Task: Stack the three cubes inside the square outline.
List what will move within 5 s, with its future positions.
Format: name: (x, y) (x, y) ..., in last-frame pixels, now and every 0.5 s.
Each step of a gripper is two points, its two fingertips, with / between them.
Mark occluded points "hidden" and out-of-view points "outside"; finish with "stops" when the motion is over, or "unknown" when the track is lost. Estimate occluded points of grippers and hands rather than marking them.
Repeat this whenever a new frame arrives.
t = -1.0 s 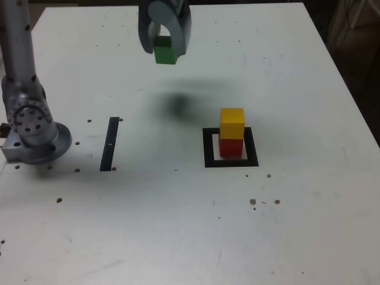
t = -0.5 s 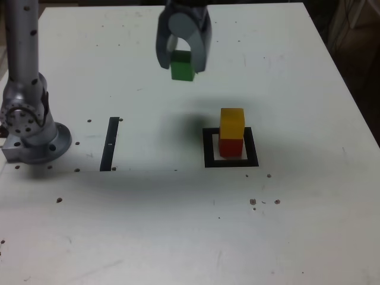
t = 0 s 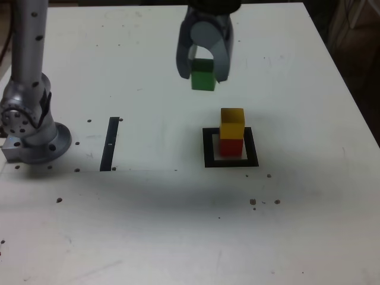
green cube: (204, 75) (219, 89) (231, 99) (238, 103) (245, 107) (245, 107) (244, 107) (237, 107) stops
gripper: (217, 79)/(195, 74) (231, 94)/(210, 89) (245, 104)/(222, 99) (255, 108)/(224, 102) (279, 115)/(227, 104) (272, 117)/(219, 105) (261, 119)/(209, 105) (251, 118)/(199, 103) (243, 94)/(188, 83) (199, 91)/(146, 81) (159, 108)/(108, 97)

